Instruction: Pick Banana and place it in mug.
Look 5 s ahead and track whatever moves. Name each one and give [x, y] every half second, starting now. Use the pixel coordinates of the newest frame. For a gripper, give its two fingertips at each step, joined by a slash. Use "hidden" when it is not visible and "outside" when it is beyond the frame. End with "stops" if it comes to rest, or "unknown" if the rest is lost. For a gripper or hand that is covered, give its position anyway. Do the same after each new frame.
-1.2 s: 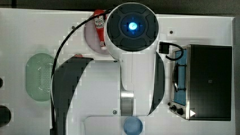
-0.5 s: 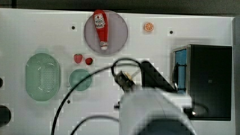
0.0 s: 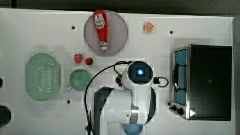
gripper: [137, 95]/[122, 84] [140, 78]/[125, 70] [133, 82]/[119, 76] [128, 82]/[122, 80] [126, 80]/[120, 77] [128, 68]/[118, 65] [80, 80]/[71, 75] [69, 95]/[62, 90] [78, 89]/[68, 81] [81, 89]/[68, 77] [94, 82]/[78, 63]

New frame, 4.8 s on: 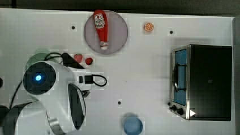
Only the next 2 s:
gripper: [84, 89]/[69, 75] [114, 87]/[99, 65] [150, 95]/[137, 71] [145, 95]/[130, 72] [139, 95]/[124, 73]

